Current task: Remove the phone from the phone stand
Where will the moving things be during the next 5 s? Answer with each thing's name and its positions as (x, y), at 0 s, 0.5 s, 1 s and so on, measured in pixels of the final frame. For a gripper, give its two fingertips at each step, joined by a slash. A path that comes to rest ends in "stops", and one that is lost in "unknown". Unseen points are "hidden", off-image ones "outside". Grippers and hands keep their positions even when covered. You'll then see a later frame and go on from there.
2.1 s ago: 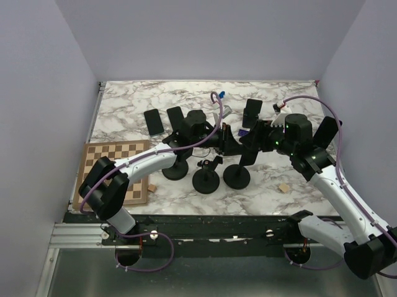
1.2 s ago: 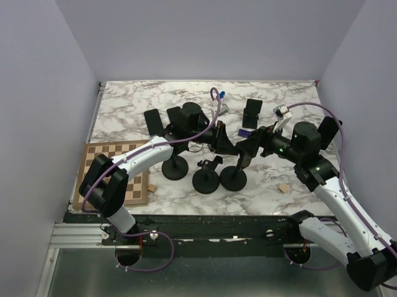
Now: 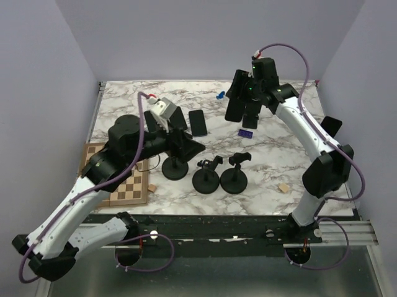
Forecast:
black phone: (236, 106) (226, 121) (220, 127) (217, 126) stops
robot's left gripper: (194, 137)/(205, 146) (144, 147)/(163, 156) (140, 149)/(160, 157) (141, 149)/(161, 157) (143, 149)/(163, 156) (146, 150)/(165, 158) (155, 150)/(172, 159) (174, 142)/(191, 152) (184, 142)/(198, 153) (185, 147)/(197, 162) (188, 150)/(199, 169)
robot's right gripper: (227, 95)/(242, 98) (213, 114)/(228, 116) (210, 122)/(225, 122) (207, 121)/(222, 122) (206, 122)/(221, 122) (204, 123)/(222, 123) (221, 118)/(241, 119) (283, 104)/(304, 114) (328, 112)/(344, 130) (330, 115)/(346, 131) (320, 122)/(339, 134)

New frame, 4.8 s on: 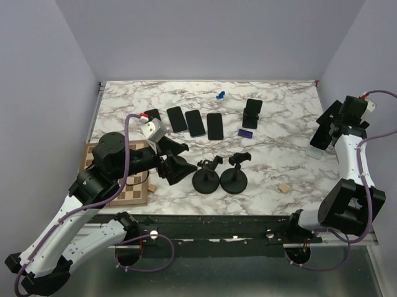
black phone: (326, 132) (326, 132) (326, 132) (326, 132) (325, 132) (326, 132) (313, 114) (256, 112) (226, 121) (227, 126) (240, 124)
black folding phone stand: (252, 114) (252, 114) (252, 114) (252, 114) (252, 114) (252, 114) (252, 114) (252, 114) (252, 114) (252, 114) (260, 112)
dark blue toy brick: (245, 133) (245, 133) (245, 133) (245, 133) (245, 133) (245, 133) (245, 133) (245, 133) (245, 133) (245, 133) (255, 132)
robot's left gripper: (186, 148)/(198, 166) (187, 153)/(198, 173) (186, 153)/(197, 174) (187, 154)/(197, 175) (187, 154)/(197, 175) (187, 154)/(198, 175) (174, 143)/(189, 159) (150, 134)/(170, 144) (142, 131)/(164, 140) stops
robot's right gripper: (325, 121)/(343, 135) (318, 123)/(337, 134) (317, 126)/(337, 136) (316, 129)/(335, 137) (318, 128)/(334, 135) (319, 128)/(336, 135) (312, 109)/(329, 117) (246, 100)/(262, 103) (218, 116)/(233, 117) (219, 122)/(233, 122) (230, 122)/(244, 123)

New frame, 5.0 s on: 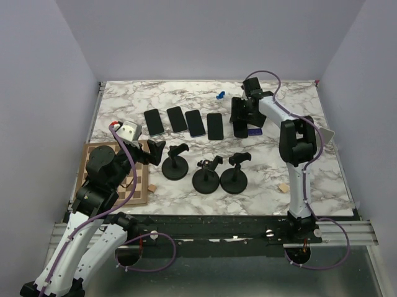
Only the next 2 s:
robot's left gripper: (143, 131)/(164, 140) (143, 131)/(165, 140) (142, 131)/(164, 140) (131, 136)/(154, 141) (108, 143)/(133, 148)
robot's right gripper: (230, 122)/(244, 123) (226, 124)/(240, 125) (223, 124)/(240, 125) (227, 115)/(246, 117) (264, 110)/(285, 115)

